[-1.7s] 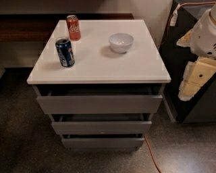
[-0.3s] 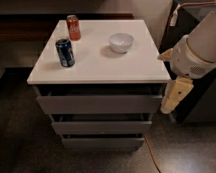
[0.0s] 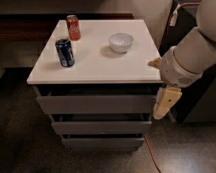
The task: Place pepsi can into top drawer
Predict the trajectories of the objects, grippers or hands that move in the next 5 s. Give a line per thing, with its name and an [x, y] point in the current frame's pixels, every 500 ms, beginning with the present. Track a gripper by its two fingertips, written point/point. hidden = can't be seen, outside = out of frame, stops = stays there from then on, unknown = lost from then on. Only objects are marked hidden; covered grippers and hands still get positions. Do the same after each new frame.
robot gripper: [149, 64]/[157, 118] [143, 68]/[151, 119] [137, 72]/[147, 121] [131, 75]/[143, 123] [125, 78]/[139, 126] [118, 81]/[133, 129] [110, 85]/[126, 132] [102, 89]/[118, 136] [97, 94]/[113, 138] [96, 97]/[109, 138] [100, 94]/[110, 133]

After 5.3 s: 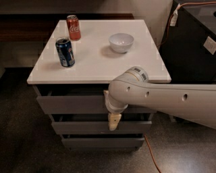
grey drawer: [100, 99] [100, 99] [100, 99] [100, 101] [100, 104] [99, 105] stops
robot gripper: [104, 92]/[112, 129] [107, 91]/[112, 124] [109, 94]/[110, 115] [111, 96]/[111, 110] [111, 101]/[112, 112] [109, 105]/[109, 114] [108, 106]/[108, 114] stops

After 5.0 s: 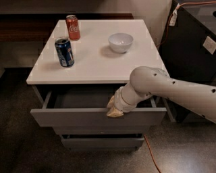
grey drawer: [99, 106] [99, 106] [99, 107] [99, 108] [99, 108] [99, 108] [99, 110] [99, 114] [99, 116] [98, 118] [98, 122]
robot gripper: [107, 107]/[107, 115] [107, 107]/[107, 115] [106, 109]/[106, 119] [105, 108]/[106, 130] [104, 107]/[105, 136] [104, 109]/[104, 134] [104, 111]/[103, 127] [103, 120]/[103, 132] [102, 123]/[103, 134] [101, 128]/[102, 136] [99, 139]/[100, 143]

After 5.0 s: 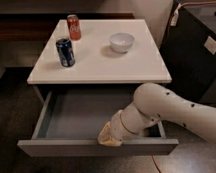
robot gripper: [99, 139]/[100, 143] [99, 142]/[100, 146] [103, 133]/[105, 137] [110, 112]/[110, 126] [117, 83]/[114, 127] [114, 81]/[111, 119] [111, 80]/[108, 114] [111, 80]/[108, 114] [108, 72]/[102, 113] [97, 64]/[92, 104] [90, 53]/[83, 91]

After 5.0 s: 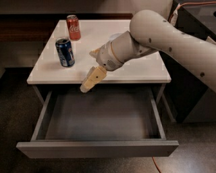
blue Pepsi can: [65, 52] [65, 52] [65, 52] [65, 52] [65, 49] [62, 49] [57, 53] [58, 67] [59, 81] [68, 93] [86, 104]
robot gripper: [90, 53]/[83, 91] [89, 38]/[76, 71] [86, 30]/[71, 60] [80, 30]/[64, 57] [72, 35]/[60, 54] [65, 40]/[56, 53] [59, 42]/[52, 56] [60, 56]/[52, 72] [61, 70]/[53, 88] [70, 81]/[63, 100] [87, 92]/[81, 110]

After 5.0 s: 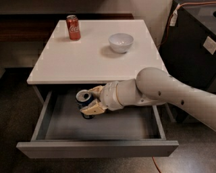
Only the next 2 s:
blue Pepsi can: [86, 104] [93, 104] [97, 105] [97, 108] [97, 108]
robot gripper: [87, 92]/[81, 110] [94, 93]/[88, 110] [98, 95]/[92, 111] [99, 97]/[92, 113] [99, 98]/[92, 113]

